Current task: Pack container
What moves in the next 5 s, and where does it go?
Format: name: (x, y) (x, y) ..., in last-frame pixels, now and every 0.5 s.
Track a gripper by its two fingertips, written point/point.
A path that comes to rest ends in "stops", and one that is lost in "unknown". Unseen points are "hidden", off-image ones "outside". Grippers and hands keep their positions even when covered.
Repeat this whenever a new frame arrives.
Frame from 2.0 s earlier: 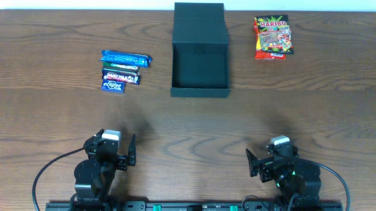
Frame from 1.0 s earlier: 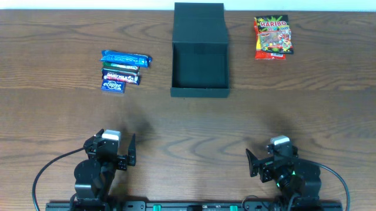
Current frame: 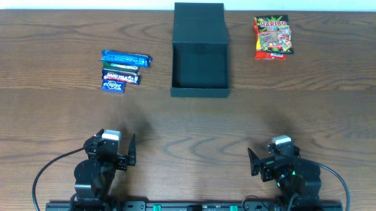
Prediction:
dark green box with open lid: (200, 51) (200, 51) (200, 51) (200, 51) (199, 52) (198, 59) (201, 71) (198, 83) (194, 86) stops
robot's right gripper: (250, 150)/(278, 143) (245, 142)/(267, 141) (244, 129)/(260, 132) (231, 90)/(256, 93) (217, 78)/(239, 76) (231, 89)/(231, 89) (230, 111)/(230, 111) (226, 122)/(226, 122) (223, 124)/(224, 124) (217, 121)/(227, 122) (213, 114)/(234, 116)

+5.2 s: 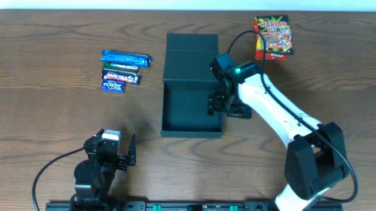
Haribo candy bag: (274, 35) (274, 35) (274, 35) (274, 35) (274, 35) (274, 35) (274, 35) (273, 35) (272, 33) (278, 26) (270, 27)
robot's left gripper: (104, 130)/(134, 136) (104, 130)/(134, 136) (106, 130)/(135, 135) (122, 129)/(147, 135) (119, 130)/(144, 133) (117, 126)/(141, 125) (116, 125)/(140, 123) stops
robot's right gripper: (214, 114)/(239, 116) (234, 76)/(267, 77) (244, 79)/(279, 78) (240, 57)/(272, 58) (273, 42)/(299, 50) (293, 34)/(310, 45) (286, 34)/(299, 44) (280, 34)/(289, 41) (279, 35)/(283, 38) (287, 28)/(287, 28) (286, 20)/(286, 20)

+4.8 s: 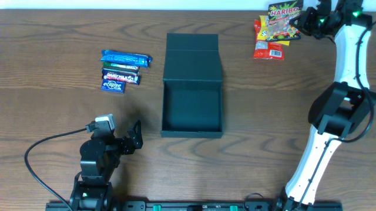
Haribo candy bag: (284, 21) (248, 38) (210, 60) (198, 75) (197, 88) (192, 104) (189, 114) (187, 115) stops
robot's left gripper: (114, 124)/(139, 121) (113, 120)/(138, 118) (113, 119)/(138, 117) (112, 116)/(137, 114) (110, 116)/(136, 114) (112, 116)/(137, 115) (114, 117)/(139, 116) (115, 117)/(139, 116) (115, 117)/(139, 117) (114, 118)/(139, 117) (108, 118)/(134, 116)
robot's right gripper: (291, 22)/(291, 22) (263, 34)/(263, 34) (207, 61)/(207, 61) (205, 73)/(205, 73) (204, 97)/(204, 97) (198, 107)/(198, 107) (194, 110)/(194, 110) (186, 122)/(187, 106) (183, 113)/(187, 99) (195, 54)/(195, 54) (269, 23)/(269, 23)

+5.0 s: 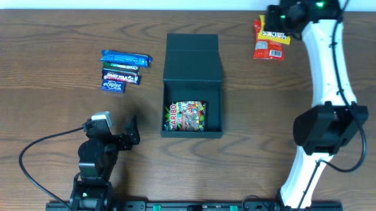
yellow Hacks candy bag: (274, 30) (274, 30) (274, 30) (274, 30) (274, 30) (271, 26) (272, 27) (273, 27) (260, 44) (215, 90) (195, 103)
robot's left gripper: (108, 118)/(134, 116) (103, 119)/(130, 115) (103, 120)/(129, 114) (100, 121)/(126, 115) (99, 122)/(124, 115) (98, 122)/(124, 115) (98, 122)/(123, 114) (97, 121)/(123, 113) (99, 120)/(125, 113) stops
robot's right gripper: (269, 23)/(269, 23) (260, 25)/(260, 25) (277, 8)/(294, 16) (282, 24)/(295, 33) (278, 25)/(286, 33) (281, 28)/(281, 28) (286, 7)/(286, 7) (277, 16)/(277, 16) (276, 34)/(276, 34) (212, 72)/(212, 72) (190, 92)/(190, 92)

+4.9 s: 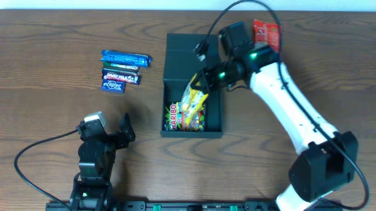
yellow Hacks candy bag: (194, 100) (198, 115) (198, 115) (198, 115) (196, 113) (195, 110) (200, 109) (202, 111) stops
robot's right gripper: (191, 87)/(191, 87) (197, 95)/(197, 95) (191, 111)/(212, 103) (196, 118)/(212, 104) (201, 117)/(208, 111) (202, 109)/(202, 109) (206, 112)/(206, 112) (207, 107)/(219, 106) (204, 111)/(204, 111) (205, 126)/(205, 126) (189, 91)/(197, 88)

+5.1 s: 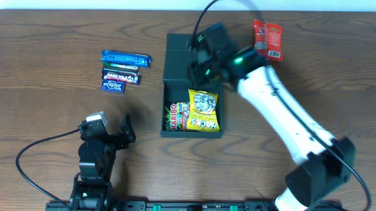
red snack bag: (267, 40) (267, 40) (267, 40) (267, 40) (267, 40) (267, 38) (267, 36) (261, 20) (233, 32) (183, 90) (175, 95)
robot's right gripper: (189, 71)/(201, 68) (194, 46)/(223, 40) (259, 13)/(284, 20) (269, 33)/(292, 40) (261, 43)/(281, 48) (268, 44)/(275, 45) (272, 43)/(272, 43) (268, 1)/(268, 1) (238, 43)/(238, 43) (186, 86)/(186, 86) (180, 99)/(180, 99)

